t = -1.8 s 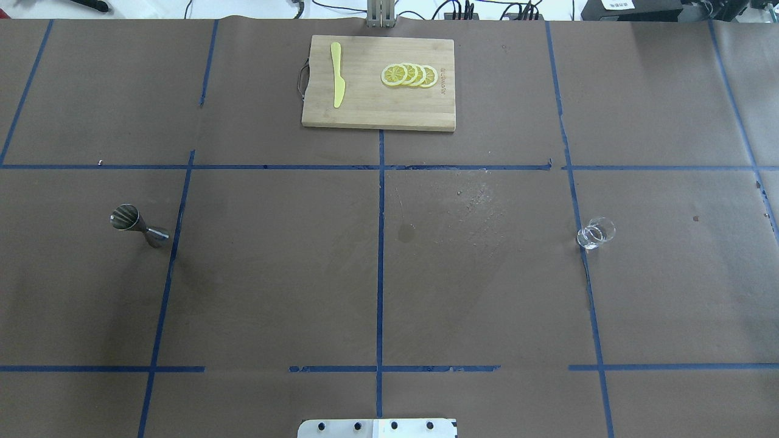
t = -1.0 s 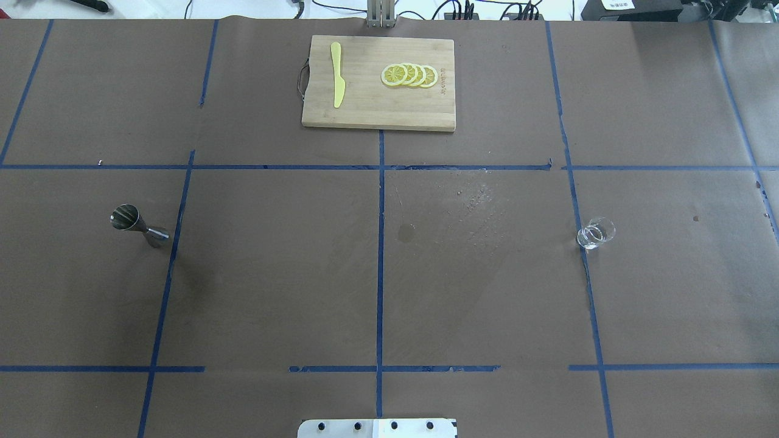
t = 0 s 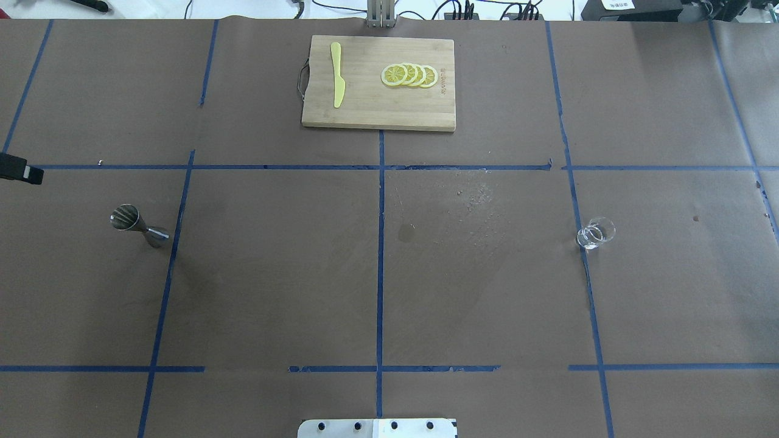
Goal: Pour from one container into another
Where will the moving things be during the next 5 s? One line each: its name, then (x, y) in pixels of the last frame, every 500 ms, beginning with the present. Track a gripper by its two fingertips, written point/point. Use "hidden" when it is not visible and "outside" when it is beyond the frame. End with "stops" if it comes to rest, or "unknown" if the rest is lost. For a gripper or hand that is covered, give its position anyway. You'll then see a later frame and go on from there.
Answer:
robot's left gripper: outside/(37, 177) (24, 214)/(73, 213) (61, 235)/(112, 232) (81, 250)/(132, 244) (82, 245)/(134, 239) (107, 243)/(156, 238) (124, 230)/(169, 226) (129, 226)/(167, 223) (133, 224)/(160, 222) (141, 222)/(157, 221) (139, 220)/(157, 218)
robot's right gripper: outside outside outside outside outside outside (756, 166)/outside (733, 171)/outside (722, 174)/(771, 186) stops

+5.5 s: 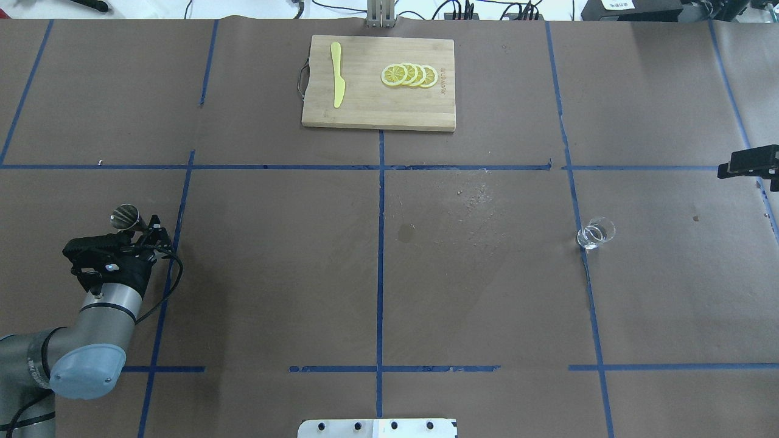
steel jigger: (140, 226) (139, 217) (151, 205) (182, 189) (214, 179) (246, 176) (270, 172) stops
robot's left gripper: (136, 219)/(157, 217) (140, 215)/(152, 214) (152, 201)/(163, 200) (190, 188)/(201, 187) (223, 177)/(234, 178) (258, 175)/(269, 177) (279, 168)/(291, 170) stops
robot's right gripper: (721, 174)/(770, 186) (720, 174)/(769, 186) (718, 178)/(766, 189) (690, 200)/(737, 209) (640, 222)/(688, 229) (614, 233)/(662, 239) (600, 231)/(649, 235) (590, 230)/(638, 232) (581, 232)/(628, 233) (583, 238)/(629, 238) (579, 243)/(624, 241)

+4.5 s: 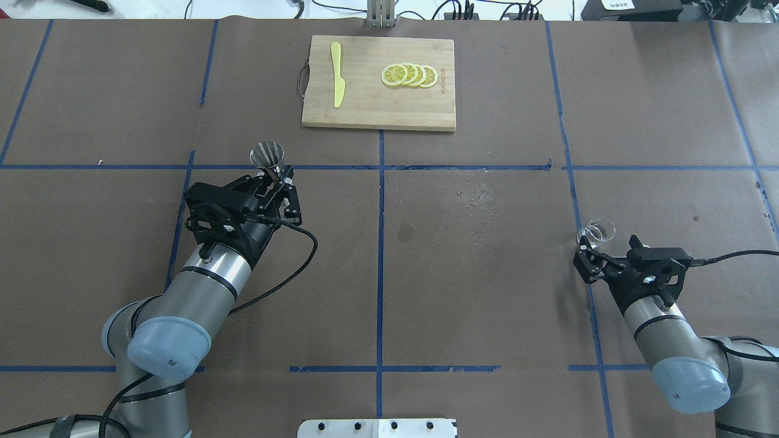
robot's right gripper: (583, 238)/(629, 238) (579, 243)/(625, 241) (576, 245)/(621, 241) (565, 246)/(608, 239) (565, 241)/(608, 234) (570, 232)/(614, 226) (570, 229)/(614, 223) (567, 228)/(609, 223) stops

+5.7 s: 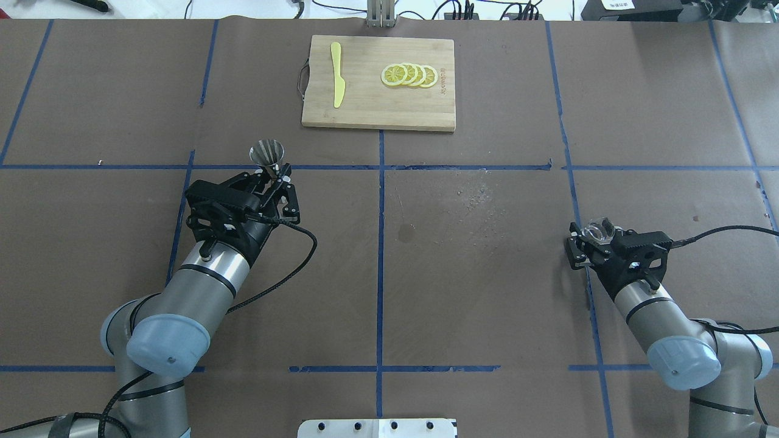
steel jigger: (273, 165) (273, 165) (284, 167) (317, 174) (350, 180) (372, 183) (394, 186) (408, 182) (423, 179) (426, 177) (431, 179)
small clear glass cup: (596, 234) (596, 227) (594, 205) (577, 185) (554, 168) (527, 156) (501, 145) (491, 146) (481, 147) (473, 151) (468, 147)
robot's left gripper: (278, 162)/(289, 166) (278, 162)/(290, 166) (285, 163)/(296, 166) (324, 171)/(335, 175) (351, 180)/(362, 186) (370, 186)/(380, 192) (395, 188)/(405, 194) (411, 185)/(420, 191) (423, 182)/(432, 188) (426, 179)/(436, 186) (431, 182)/(440, 188)
robot's right gripper: (571, 225)/(603, 221) (576, 220)/(599, 217) (572, 198)/(596, 195) (559, 185)/(584, 175) (534, 169)/(558, 155) (502, 153)/(527, 135) (483, 152)/(508, 132) (476, 153)/(499, 132) (466, 155)/(488, 132) (460, 162)/(482, 139) (454, 157)/(476, 133)

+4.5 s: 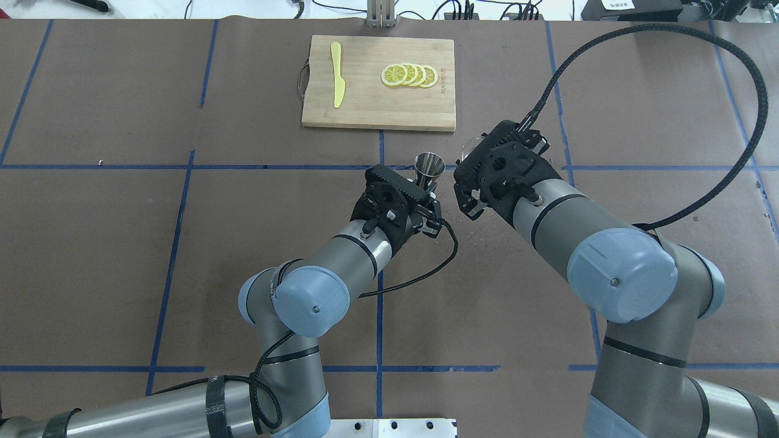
small clear glass cup: (473, 151) (468, 148) hidden hidden hidden hidden (471, 131) (466, 139) stops
robot's right gripper: (461, 162)/(483, 139) (454, 158)/(476, 133) (461, 147)/(482, 121) (455, 133)/(475, 106) (459, 128)/(478, 100) (461, 129)/(479, 101) (461, 137)/(477, 109) (457, 143)/(471, 114) (455, 145)/(467, 117) (458, 143)/(469, 115) (463, 136)/(474, 108)

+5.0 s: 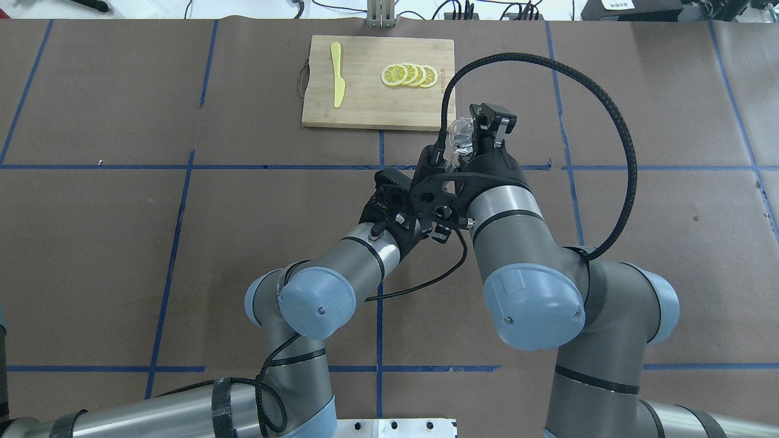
steel jigger: hidden hidden hidden hidden hidden hidden hidden (431, 163) (420, 151) (363, 128) (280, 110)
small clear glass cup: (461, 136) (461, 132) (459, 131) (455, 131) (454, 131) (454, 129) (465, 119) (489, 103) (506, 103) (540, 122) (586, 145)
robot's left gripper: (436, 185)/(446, 191) (436, 185)/(446, 191) (436, 185)/(446, 191) (436, 185)/(446, 191) (437, 183)/(447, 190) (437, 182)/(447, 189) (436, 179)/(446, 186) (433, 167)/(443, 173) (412, 147)/(422, 153) (363, 124)/(373, 130) (286, 115)/(296, 119)
robot's right gripper: (463, 136)/(474, 107) (462, 133)/(473, 104) (461, 133)/(471, 104) (454, 132)/(466, 103) (452, 130)/(466, 102) (451, 128)/(469, 101) (459, 117)/(481, 92) (478, 103)/(507, 82) (499, 103)/(531, 90) (518, 120)/(551, 115) (568, 142)/(600, 141)

